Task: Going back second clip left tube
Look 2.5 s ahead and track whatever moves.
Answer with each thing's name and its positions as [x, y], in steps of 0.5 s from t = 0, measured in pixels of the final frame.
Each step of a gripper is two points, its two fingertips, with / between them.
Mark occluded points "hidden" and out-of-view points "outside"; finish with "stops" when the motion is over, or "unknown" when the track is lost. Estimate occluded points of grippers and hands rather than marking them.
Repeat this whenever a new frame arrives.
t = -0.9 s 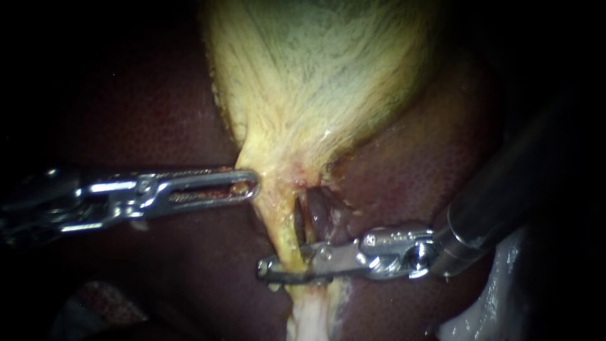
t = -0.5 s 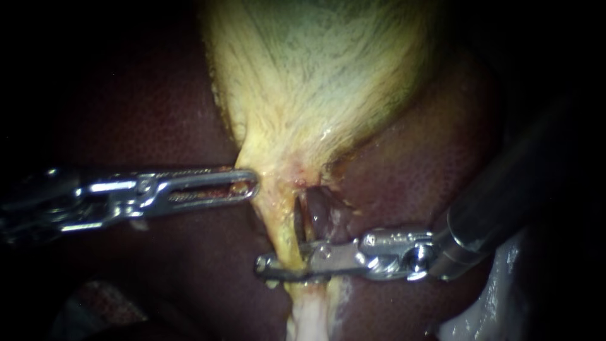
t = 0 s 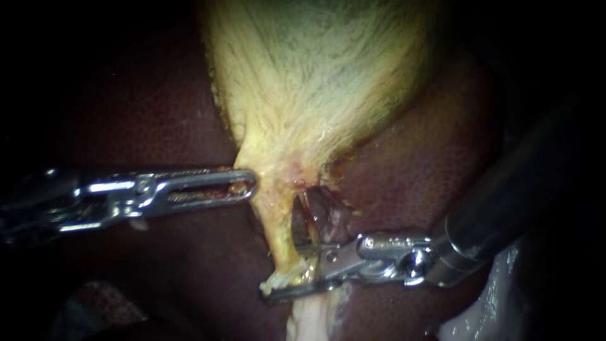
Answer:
left gripper: [255, 178]/[257, 187] [253, 178]/[255, 187] [250, 178]/[252, 187] [249, 178]/[251, 187] [266, 179]/[268, 187] [283, 180]/[284, 188]
right gripper: [271, 254]/[262, 296] [280, 248]/[276, 297] [322, 228]/[322, 280] [371, 179]/[372, 238] [376, 176]/[376, 235] [381, 173]/[381, 233]

